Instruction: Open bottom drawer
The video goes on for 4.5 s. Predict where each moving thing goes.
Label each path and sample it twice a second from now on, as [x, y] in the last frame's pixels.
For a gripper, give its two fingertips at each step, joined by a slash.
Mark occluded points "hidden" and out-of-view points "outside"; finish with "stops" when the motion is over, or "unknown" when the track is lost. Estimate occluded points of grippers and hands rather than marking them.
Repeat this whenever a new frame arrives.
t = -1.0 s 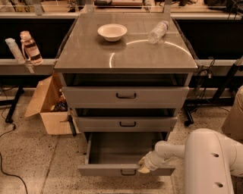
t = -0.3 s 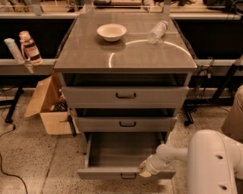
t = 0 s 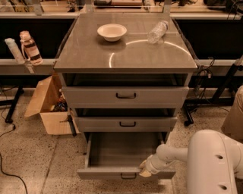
gray drawer with black handle: [126, 155] [126, 156] [126, 156] [126, 156] [126, 156] [126, 158] [126, 163] stops
white robot gripper with yellow fingers: [140, 167]/[139, 174] [141, 167]/[140, 177] [142, 164]/[141, 183] [145, 160]/[143, 187] [144, 163]/[142, 186] [145, 170]/[144, 184] [145, 177]/[145, 188] [146, 178]/[146, 189] [147, 178]/[147, 189] [151, 170]/[149, 192]

